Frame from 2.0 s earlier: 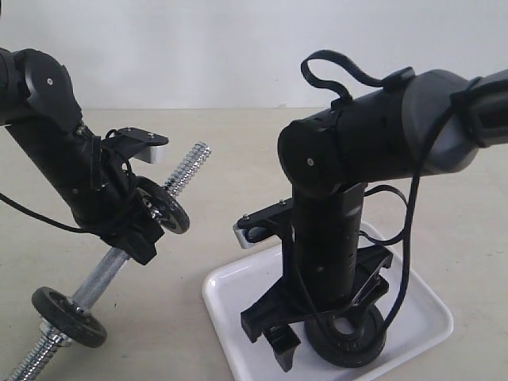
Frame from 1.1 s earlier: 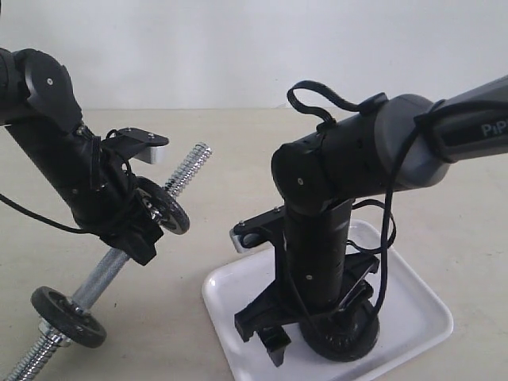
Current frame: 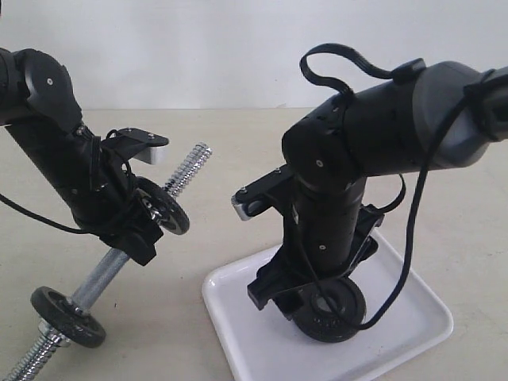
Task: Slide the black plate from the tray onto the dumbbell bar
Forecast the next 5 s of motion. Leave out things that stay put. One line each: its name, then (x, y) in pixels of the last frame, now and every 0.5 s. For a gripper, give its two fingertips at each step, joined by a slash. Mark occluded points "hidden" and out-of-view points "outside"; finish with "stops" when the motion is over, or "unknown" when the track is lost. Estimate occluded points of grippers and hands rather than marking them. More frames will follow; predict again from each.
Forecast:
black weight plate: (328, 309) (328, 309) (328, 309) (328, 309) (328, 309) (327, 309) (323, 310) (314, 312) (310, 314) stops
robot's right gripper: (289, 310)/(339, 274) (303, 302)/(350, 262) (309, 306)/(356, 266) (310, 316)/(362, 281) (302, 329)/(371, 286) (284, 324)/(356, 289) (284, 324)/(355, 289) (263, 319)/(336, 293) (272, 330)/(345, 302) (280, 331)/(342, 305) (278, 330)/(338, 301)

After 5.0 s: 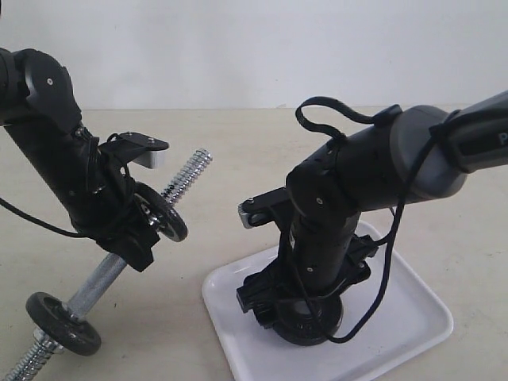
black weight plate: (306, 313) (310, 314) (313, 311) (318, 236) (328, 179) (329, 151) (294, 154) (273, 146) (261, 149) (257, 153) (255, 156)
chrome dumbbell bar with plates: (111, 266) (111, 266) (111, 266) (111, 266) (110, 266) (110, 263) (111, 258) (117, 251) (124, 246) (127, 245) (130, 244)
robot's left gripper: (135, 254)/(147, 263) (135, 254)/(147, 263) (135, 254)/(147, 263) (135, 254)/(147, 263) (136, 254)/(146, 263) (138, 249)/(147, 259) (141, 245)/(149, 256) (153, 235)/(159, 247) (156, 231)/(163, 243) (157, 230)/(163, 243) (164, 228)/(169, 241)
robot's right gripper: (277, 329)/(337, 301) (274, 322)/(333, 292) (275, 315)/(336, 284) (283, 237)/(346, 216) (291, 172)/(351, 169) (296, 135)/(347, 147) (265, 131)/(308, 150) (242, 111)/(278, 139) (235, 126)/(267, 157) (232, 129)/(263, 161) (232, 125)/(262, 158)

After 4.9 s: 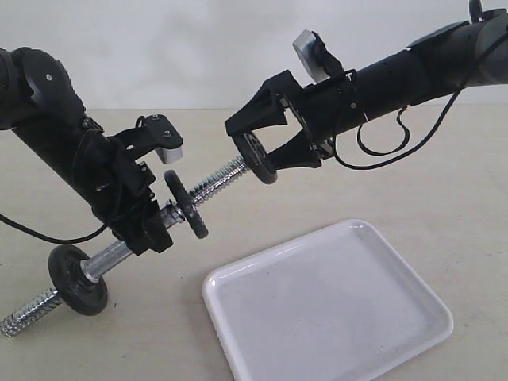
black weight plate: (254, 156) (257, 157) (258, 160) (247, 166) (238, 159) (228, 158) (211, 168) (196, 176) (196, 189) (201, 209) (238, 205)
chrome dumbbell bar with plates: (129, 244) (133, 242) (134, 240) (126, 242) (135, 227) (142, 219) (142, 221) (140, 221) (135, 228) (131, 237) (167, 227)
robot's left gripper: (163, 229)/(168, 242) (166, 225)/(171, 238) (168, 221)/(173, 234) (157, 227)/(162, 240) (167, 207)/(172, 221) (171, 202)/(177, 216) (171, 203)/(177, 216) (170, 204)/(176, 218) (165, 203)/(171, 217) (168, 231)/(173, 245) (202, 210)/(208, 223)
robot's right gripper: (232, 125)/(262, 158) (233, 126)/(264, 160) (236, 127)/(269, 162) (217, 140)/(252, 172) (219, 125)/(249, 163) (204, 126)/(236, 165) (200, 129)/(232, 166) (229, 87)/(266, 118) (302, 72)/(338, 95) (313, 67)/(341, 85) (313, 68)/(342, 86)

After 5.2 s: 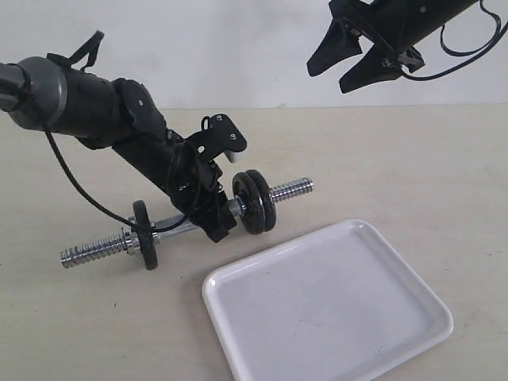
black weight plate: (261, 200) (291, 196) (322, 192) (325, 189) (324, 188) (321, 184) stops
chrome dumbbell bar with plates: (191, 221) (223, 216) (254, 211) (258, 209) (257, 208) (256, 204) stops
robot's left gripper: (227, 210)/(233, 222) (261, 199)/(268, 211) (289, 201)/(297, 213) (290, 200)/(298, 212) (290, 200)/(298, 211) (291, 103)/(319, 132) (273, 12)/(305, 46) outside outside outside outside
robot's right gripper: (314, 69)/(342, 86) (319, 66)/(349, 81) (327, 58)/(359, 71) (328, 56)/(359, 70) (328, 56)/(359, 70) (329, 57)/(360, 71) (330, 53)/(362, 67) outside outside stops

